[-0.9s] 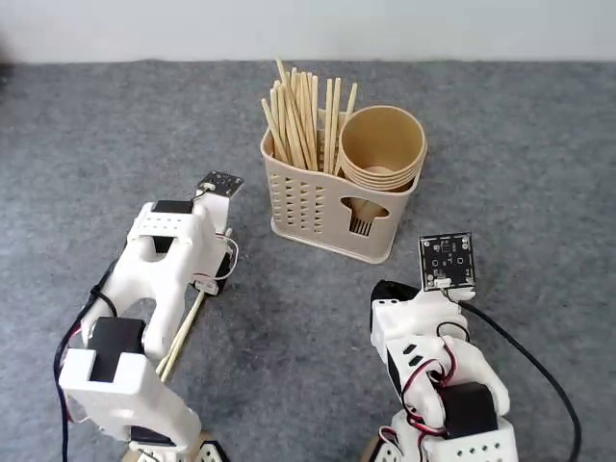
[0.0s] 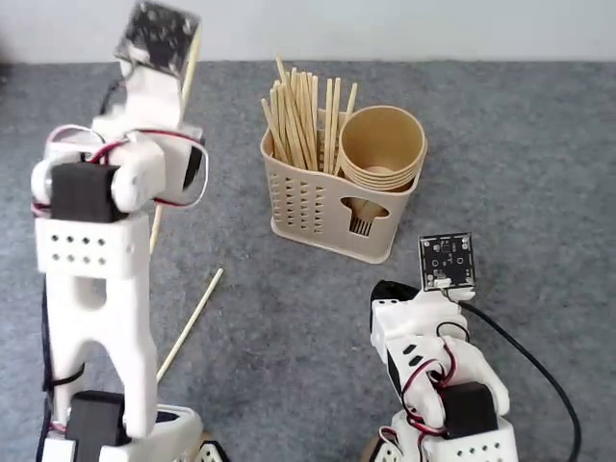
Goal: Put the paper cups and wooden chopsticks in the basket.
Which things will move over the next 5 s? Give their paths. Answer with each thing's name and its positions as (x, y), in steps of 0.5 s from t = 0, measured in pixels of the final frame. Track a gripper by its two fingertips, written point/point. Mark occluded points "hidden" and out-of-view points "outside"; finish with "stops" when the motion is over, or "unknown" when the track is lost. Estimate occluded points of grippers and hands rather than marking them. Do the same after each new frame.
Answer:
wooden chopstick: (175, 139) (216, 54) (277, 75) (282, 150) (283, 167) stops
wooden chopstick: (181, 338) (181, 338) (181, 338) (181, 338) (181, 338) (181, 338) (181, 338) (181, 338) (188, 336) (180, 286) (192, 197)
left gripper: (174, 120)/(182, 121) (185, 0)/(195, 0) (258, 23)/(271, 21) (245, 71)/(280, 73) (187, 155)/(225, 157) (181, 245)/(215, 248) (185, 278)/(218, 282) (188, 291)/(218, 294) (193, 295)/(208, 297) (178, 238)/(185, 238) (172, 136)/(181, 136)

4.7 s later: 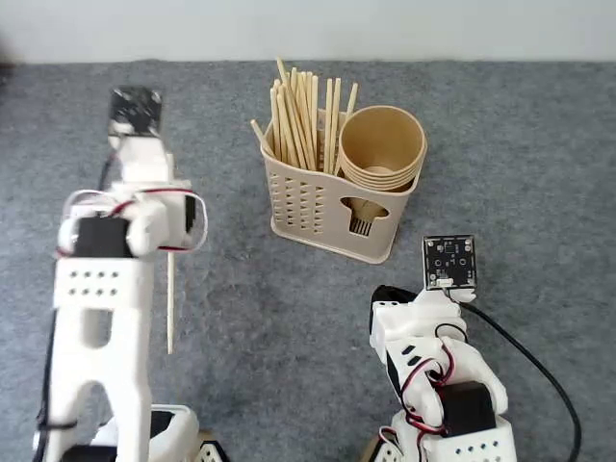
wooden chopstick: (170, 253) (207, 160) (245, 79) (284, 93) (284, 151) stops
left gripper: (167, 200)/(174, 200) (176, 93)/(186, 93) (194, 1)/(206, 0) (248, 8)/(262, 5) (235, 26)/(266, 21) (205, 125)/(215, 124) (198, 211)/(205, 212) (192, 249)/(198, 249) (193, 277)/(200, 277) (194, 305)/(201, 305) (194, 317)/(202, 317)
right gripper: (377, 290)/(383, 287) (377, 293)/(383, 290) (376, 296)/(382, 294) (376, 296)/(382, 294) (376, 296)/(382, 294) (376, 296)/(382, 294) (380, 295)/(386, 292) (395, 289)/(400, 286) (392, 307)/(398, 304) (389, 326)/(395, 323) (388, 333)/(394, 330)

